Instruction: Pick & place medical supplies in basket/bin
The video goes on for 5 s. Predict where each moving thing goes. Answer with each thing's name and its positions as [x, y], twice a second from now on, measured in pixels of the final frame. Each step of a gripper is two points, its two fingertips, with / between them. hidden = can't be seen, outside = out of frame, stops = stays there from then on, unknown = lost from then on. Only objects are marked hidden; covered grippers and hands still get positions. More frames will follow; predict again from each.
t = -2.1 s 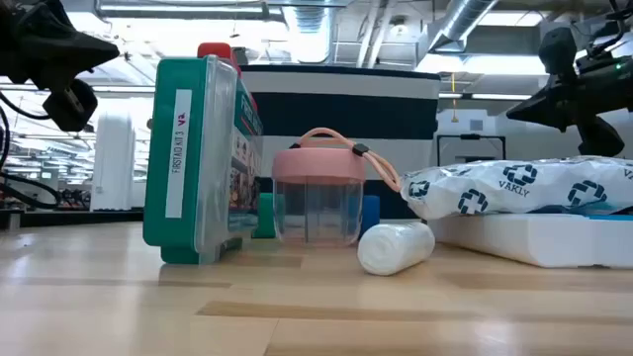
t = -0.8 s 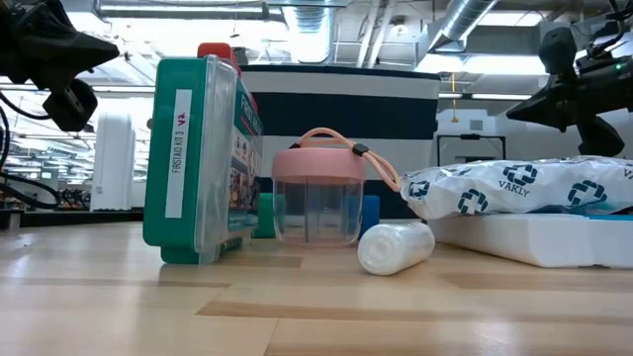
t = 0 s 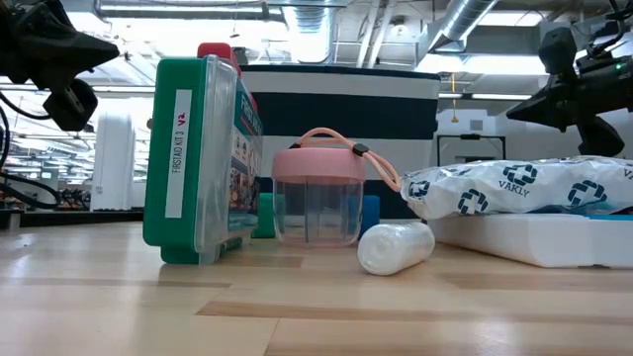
robot's left gripper: [116, 53]/[116, 53] [116, 53]/[116, 53] [124, 62]/[124, 62] [133, 71]/[133, 71] [140, 51]/[137, 36] outside outside outside outside outside outside
robot's right gripper: [511, 116]/[511, 116] [511, 116]/[511, 116] [512, 117]/[512, 117] [501, 67]/[501, 67] [514, 32]/[514, 32] [491, 33]/[491, 33] [493, 5]/[493, 5] [490, 7]/[490, 7] [490, 7]/[490, 7] [474, 24]/[474, 24] outside

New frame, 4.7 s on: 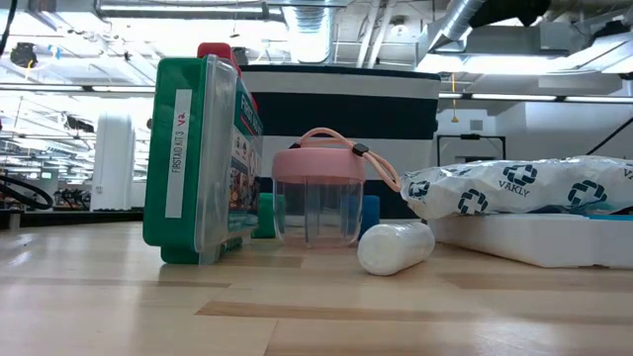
robot's left gripper: outside outside outside [224, 15]/outside [218, 26]/[278, 4] [209, 42]/[274, 20] [212, 42]/[275, 18] [212, 44]/[277, 16] [197, 45]/[276, 12] [210, 46]/[293, 14] [200, 48]/[286, 22]
robot's right gripper: [472, 25]/[472, 25] outside [462, 31]/[462, 31] [470, 28]/[470, 28] [475, 33]/[475, 33] stops

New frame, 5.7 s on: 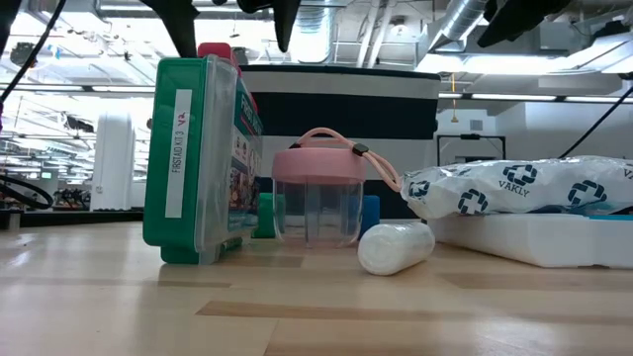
green first aid kit: [205, 158] [205, 158] [205, 158] [205, 158] [205, 158] [210, 158] [219, 158] [204, 145] [197, 78] [282, 3] [302, 0]
robot's left gripper: [189, 69]/[275, 53] [188, 69]/[274, 55] [186, 93]/[276, 79] [183, 95]/[269, 85] [178, 131]/[269, 129] [187, 151]/[277, 149] [194, 149]/[258, 149] [173, 145]/[223, 148] [167, 61]/[214, 59] outside outside
robot's right gripper: [482, 45]/[482, 45] [488, 40]/[488, 40] [488, 40]/[488, 40] [488, 40]/[488, 40] [488, 40]/[488, 40] [491, 39]/[491, 39] [491, 39]/[491, 39] [491, 39]/[491, 39] [491, 38]/[491, 38] [481, 34]/[481, 34] [451, 33]/[451, 33]

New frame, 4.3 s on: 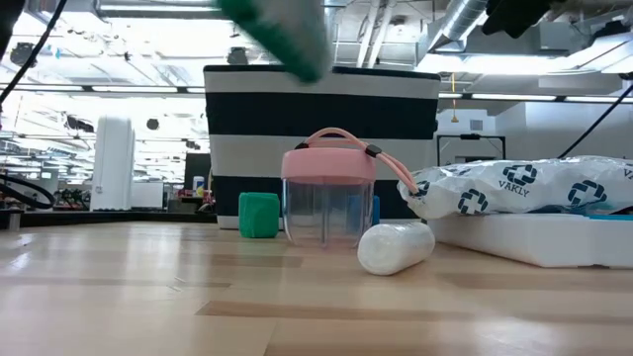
green first aid kit: [272, 5] [297, 1] hidden [291, 2] hidden hidden [283, 111] hidden hidden hidden hidden
robot's left gripper: outside outside outside outside [276, 65]/[288, 50] [257, 106]/[271, 94] [280, 93]/[288, 82] [281, 121]/[284, 116] [286, 147]/[284, 143] [283, 151]/[279, 148] [278, 174]/[273, 173]
robot's right gripper: [485, 32]/[485, 32] [471, 34]/[471, 34] [393, 25]/[393, 25] [370, 20]/[370, 20] [373, 29]/[373, 29] [378, 43]/[378, 43] [378, 45]/[378, 45] [380, 48]/[380, 48] [381, 51]/[381, 51] stops

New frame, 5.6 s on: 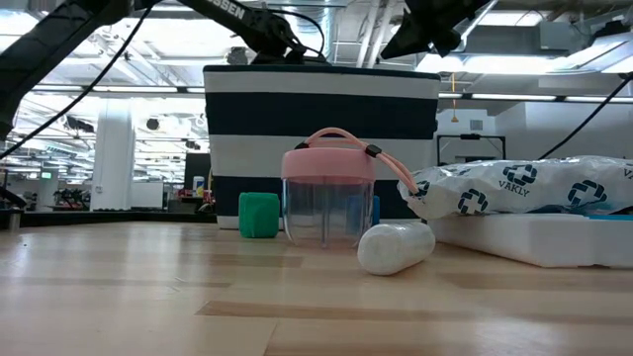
robot's left gripper: [287, 173]/[283, 174] [288, 173]/[283, 175] [289, 173]/[282, 174] [289, 172]/[284, 174] [289, 159]/[282, 159] [290, 139]/[284, 139] [294, 128]/[287, 129] [289, 89]/[285, 93] [264, 3]/outside outside outside
robot's right gripper: [384, 56]/[384, 56] [384, 57]/[384, 57] [384, 57]/[384, 57] [384, 57]/[384, 57] [384, 57]/[384, 57] [385, 58]/[385, 58] [385, 58]/[385, 58] [385, 59]/[385, 59] [385, 59]/[385, 59] [386, 61]/[386, 61] [390, 68]/[390, 68]

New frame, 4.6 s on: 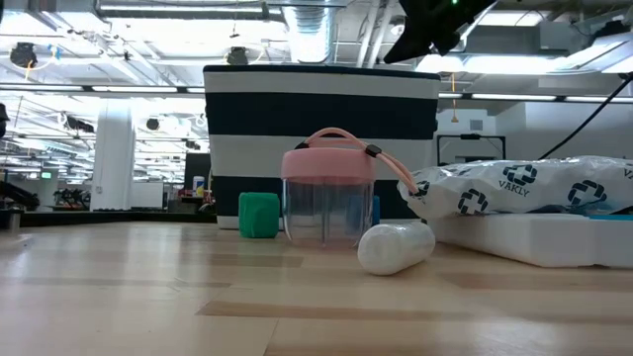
robot's left gripper: outside outside outside [296, 13]/outside [313, 85]/[289, 53] [332, 92]/[315, 74] [340, 119]/[323, 103] [338, 136]/[322, 128] [336, 156]/[319, 147] [333, 160]/[320, 153] [324, 159]/[323, 159]
robot's right gripper: [387, 61]/[387, 61] [392, 69]/[392, 69] [422, 10]/[422, 10] [470, 15]/[470, 15] [485, 11]/[485, 11] [496, 23]/[496, 23] [499, 26]/[499, 26] [499, 27]/[499, 27] [498, 25]/[498, 25] stops

